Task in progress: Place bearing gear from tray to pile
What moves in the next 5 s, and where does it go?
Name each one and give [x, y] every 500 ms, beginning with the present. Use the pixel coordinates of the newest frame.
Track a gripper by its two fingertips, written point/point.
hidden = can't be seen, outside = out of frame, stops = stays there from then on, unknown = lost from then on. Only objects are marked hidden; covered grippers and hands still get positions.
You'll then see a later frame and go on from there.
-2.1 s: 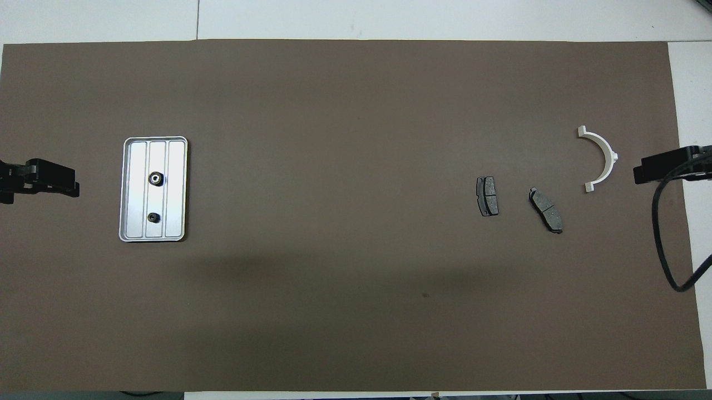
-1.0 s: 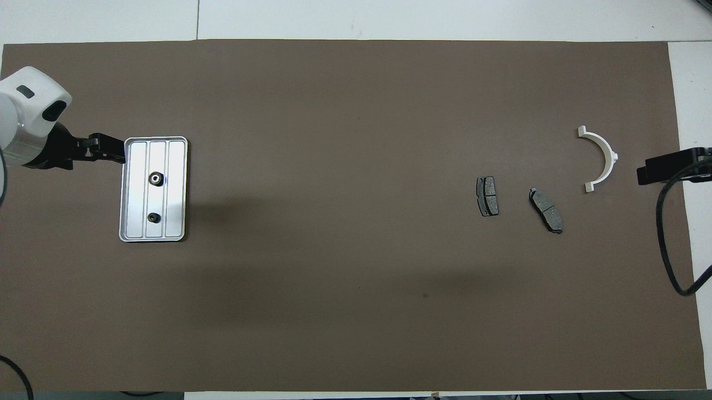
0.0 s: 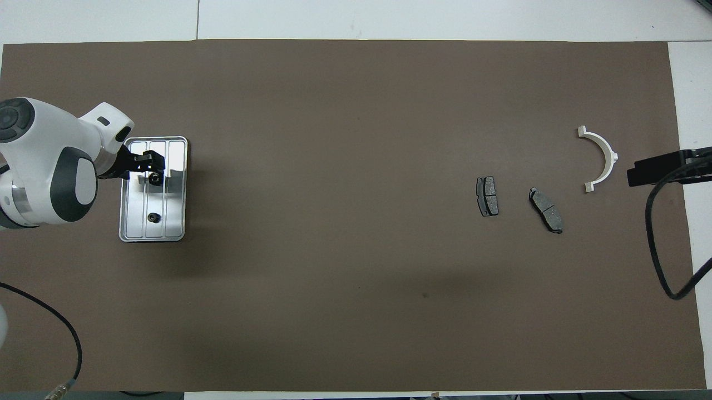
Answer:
larger black bearing gear: [156, 178] [156, 178] [156, 178] [175, 169] [199, 157] hidden hidden [317, 201] [317, 201] hidden hidden
robot's left gripper: [158, 168]/[126, 173] [161, 170]/[134, 176] [162, 175]/[138, 181] [165, 173]/[151, 177] [267, 159]/[255, 167] [320, 189]/[309, 198] [323, 193]/[308, 205] [274, 177]/[236, 195] [174, 183]/[133, 186] [162, 205]/[130, 207] [163, 215]/[135, 218]
robot's right gripper: [702, 171]/[634, 177] [690, 188]/[623, 195] [667, 190]/[602, 198] [617, 186]/[558, 190] [573, 180]/[518, 182] [572, 179]/[518, 182] [571, 181]/[517, 182] [541, 189]/[488, 187] [446, 209]/[397, 201] [373, 217]/[331, 205] [342, 211]/[305, 199]

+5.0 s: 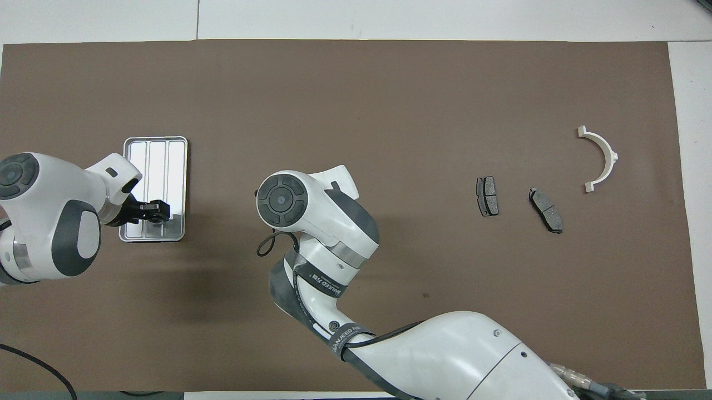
robot's left gripper: [163, 214]/[135, 218] [164, 215]/[139, 218] [158, 216]/[148, 218] [132, 199]/[121, 201] [123, 206]/[111, 209] [131, 207]/[120, 211] [169, 191]/[158, 197] [270, 180]/[261, 187] [331, 189]/[323, 195] [327, 190]/[319, 195] [310, 176]/[285, 192]
robot's right gripper: [342, 211]/[305, 199] [339, 201]/[304, 187] [335, 200]/[300, 186] [335, 203]/[301, 190] [328, 200]/[306, 192] [322, 199]/[309, 193] [366, 167]/[351, 162] [467, 118]/[450, 118] [510, 120]/[495, 121] [518, 123]/[503, 124] [533, 122]/[519, 124]

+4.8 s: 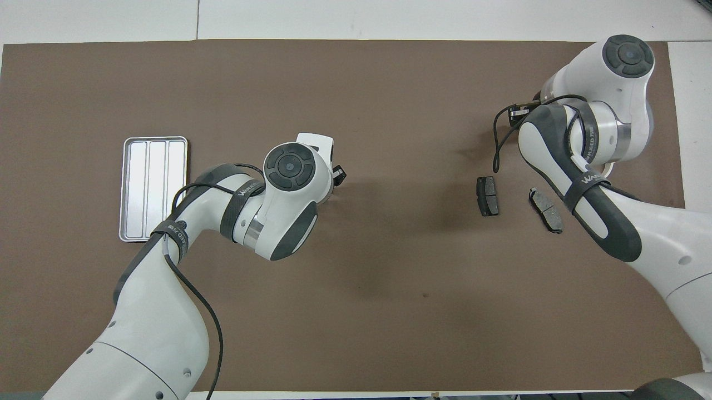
robot's left gripper: [326, 188]/[313, 197] [233, 156]/[192, 179] [122, 186]/[66, 205] [103, 190]/[46, 205] [113, 184]/[57, 196] [103, 189]/[44, 200] [97, 195]/[37, 205] stops
robot's right gripper: [531, 123]/[517, 124] [531, 123]/[516, 124] [528, 124]/[514, 125] [537, 121]/[502, 125] [517, 123]/[472, 127] [391, 184]/[347, 173] [337, 219]/[297, 209] [344, 211]/[307, 200] [350, 210]/[314, 199] [351, 208]/[316, 197] [350, 203]/[318, 193]

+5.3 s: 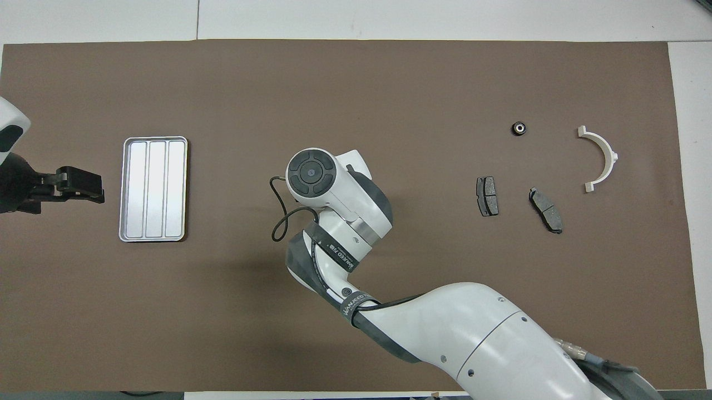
robot's right gripper: [345, 199]/[318, 191] [333, 195]/[322, 192] [337, 195]/[326, 191] [387, 150]/[375, 148] [457, 116]/[444, 118] [481, 120]/[470, 122] [490, 120]/[461, 125] [503, 115]/[465, 123] [528, 112]/[486, 122] [575, 113]/[526, 122] [647, 139]/[589, 151]

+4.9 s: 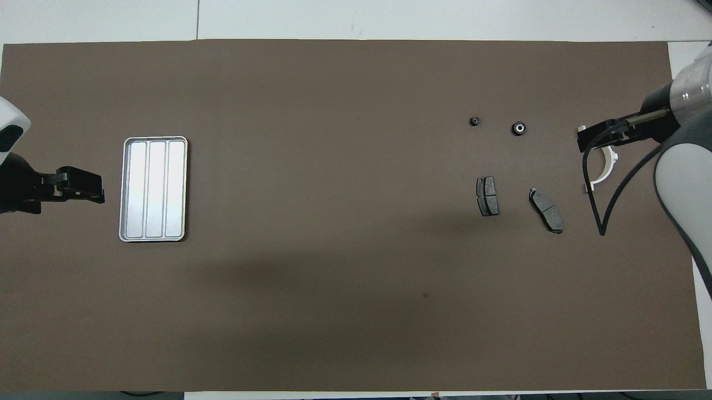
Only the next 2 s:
robot's right gripper: [641, 133]/[584, 145] [676, 179]/[614, 191] [690, 197]/[625, 210] [693, 188]/[627, 200] [689, 188]/[623, 200]

